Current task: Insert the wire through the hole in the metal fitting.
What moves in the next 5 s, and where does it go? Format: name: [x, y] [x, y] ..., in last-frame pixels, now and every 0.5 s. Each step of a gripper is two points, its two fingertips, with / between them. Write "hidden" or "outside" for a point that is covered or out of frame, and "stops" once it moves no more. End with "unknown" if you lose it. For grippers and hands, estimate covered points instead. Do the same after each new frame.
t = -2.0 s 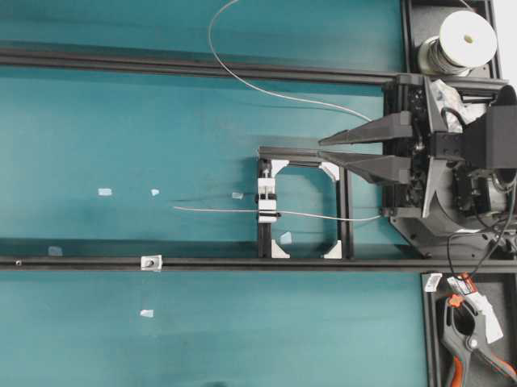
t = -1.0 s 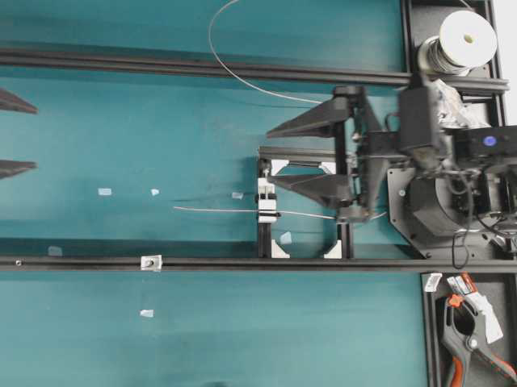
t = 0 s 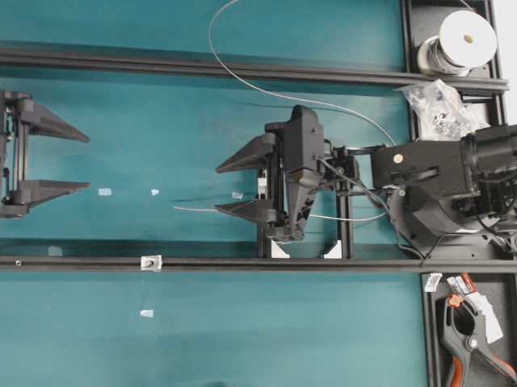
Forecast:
robot's left gripper: [92, 138]/[92, 189] [98, 144]/[98, 194] [99, 144]/[99, 194] [99, 144]/[99, 194] [99, 144]/[99, 194] [99, 144]/[99, 193] [99, 144]/[99, 194] [99, 144]/[99, 193] [99, 140]/[99, 191] [82, 158]/[76, 211] [81, 183]/[70, 236]
robot's right gripper: [221, 212]/[225, 169] [213, 217]/[219, 177] [207, 225]/[213, 185] [205, 224]/[211, 191] [205, 220]/[210, 196] [210, 209]/[210, 208] [207, 207]/[207, 207] [217, 196]/[218, 196] [226, 195]/[226, 195] [252, 209]/[252, 208] [253, 233]/[253, 232]

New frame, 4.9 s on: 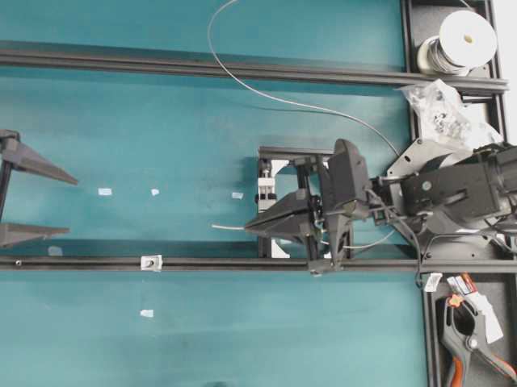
robot's left gripper: [81, 180]/[71, 233] [97, 207]/[86, 258] [108, 229]/[94, 278] [117, 234]/[104, 282] stops
robot's right gripper: [254, 229]/[254, 228] [239, 249]/[239, 248] [226, 264]/[226, 263] [225, 265]/[225, 265] [224, 266]/[224, 266] [223, 269]/[223, 269] [223, 273]/[223, 272] [221, 275]/[221, 274] [217, 275]/[217, 275] [212, 270]/[212, 270] [205, 268]/[206, 268]

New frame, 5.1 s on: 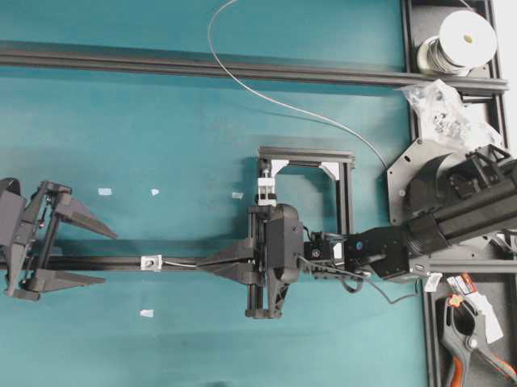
robot's right gripper: [205, 267]/[205, 267] [201, 269]/[201, 268] [198, 271]/[198, 270] [197, 270]/[197, 269] [197, 270]/[197, 270] [196, 273]/[196, 273] [196, 276]/[196, 276] [201, 269]/[201, 268] [197, 265]/[197, 264] [194, 265]/[194, 265] [185, 264]/[185, 263]

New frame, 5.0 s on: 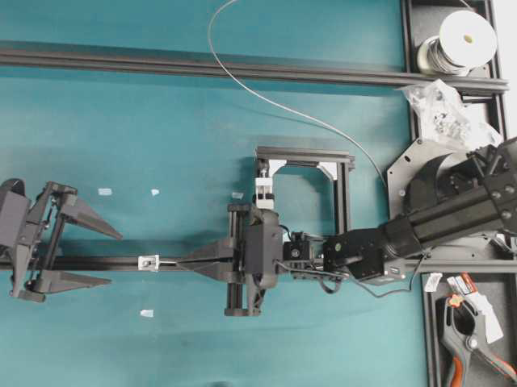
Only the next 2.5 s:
robot's left gripper: [123, 235]/[110, 284] [127, 236]/[114, 285] [136, 232]/[124, 281] [139, 242]/[135, 261] [136, 254]/[136, 254] [134, 255]/[134, 255]
robot's right gripper: [185, 264]/[185, 263] [175, 262]/[175, 261] [168, 262]/[168, 261] stops

